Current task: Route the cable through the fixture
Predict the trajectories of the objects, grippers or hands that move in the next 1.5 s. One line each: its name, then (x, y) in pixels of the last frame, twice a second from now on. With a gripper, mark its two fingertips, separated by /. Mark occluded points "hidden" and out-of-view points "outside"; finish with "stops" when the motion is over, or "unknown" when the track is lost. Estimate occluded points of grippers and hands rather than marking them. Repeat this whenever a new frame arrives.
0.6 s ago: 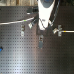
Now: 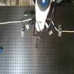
white cable with colored markers: (39, 18) (39, 20) (38, 21) (37, 21)
robot's right gripper: (41, 19)/(41, 18) (40, 21)/(40, 20) (38, 21)/(38, 20) (37, 21)/(37, 20)

